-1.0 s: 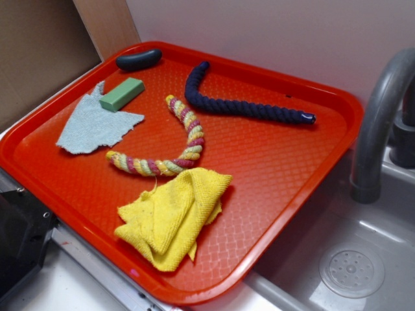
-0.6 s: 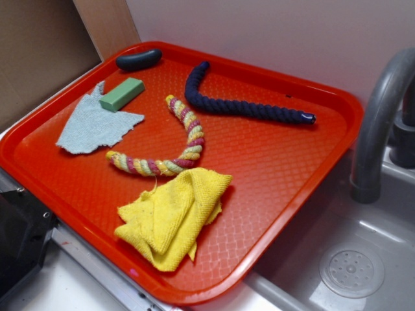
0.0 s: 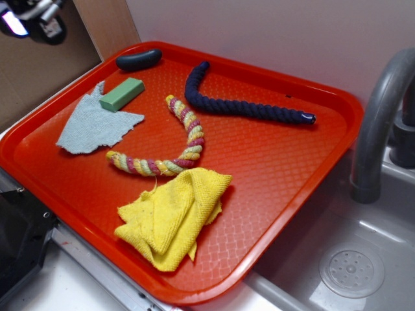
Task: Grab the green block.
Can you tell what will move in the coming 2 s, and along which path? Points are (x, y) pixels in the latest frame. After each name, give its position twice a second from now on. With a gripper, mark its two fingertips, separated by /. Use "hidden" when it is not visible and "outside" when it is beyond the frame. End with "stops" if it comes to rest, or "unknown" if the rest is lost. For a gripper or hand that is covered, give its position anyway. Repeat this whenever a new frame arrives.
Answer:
robot's right gripper: (33, 29)/(60, 32) (66, 44)/(93, 53) (86, 70)/(116, 80) (101, 88)/(129, 101) (112, 88)/(136, 100)

